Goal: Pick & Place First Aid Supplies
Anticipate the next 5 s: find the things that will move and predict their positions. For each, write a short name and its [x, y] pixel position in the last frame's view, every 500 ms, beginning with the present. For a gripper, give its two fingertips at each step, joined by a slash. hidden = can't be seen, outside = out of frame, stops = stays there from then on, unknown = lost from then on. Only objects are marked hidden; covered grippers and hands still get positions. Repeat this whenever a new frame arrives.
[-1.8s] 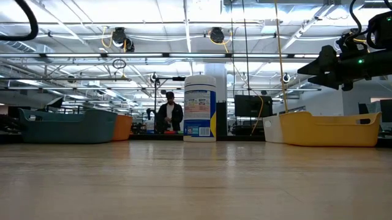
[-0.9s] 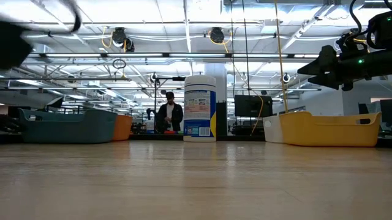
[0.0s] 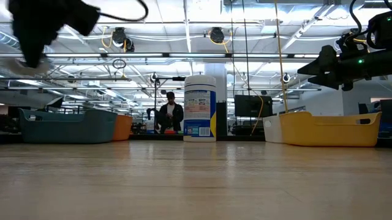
robot's left gripper: [28, 66]/[28, 66] [69, 84]/[69, 84] [77, 111]/[77, 111] [74, 125]/[78, 126] [71, 115]/[88, 116] [53, 99]/[73, 100] outside/[14, 83] outside outside outside outside

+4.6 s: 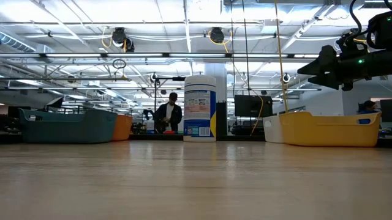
wrapped white bandage: hidden hidden hidden [13, 83] [53, 94] hidden hidden hidden hidden hidden hidden
robot's left gripper: outside outside outside outside [56, 97]/[56, 97] [74, 118]/[74, 118] [68, 121]/[74, 122] [64, 114]/[86, 116] [105, 87]/[122, 76] [101, 63]/[108, 49] [99, 72]/[104, 57]

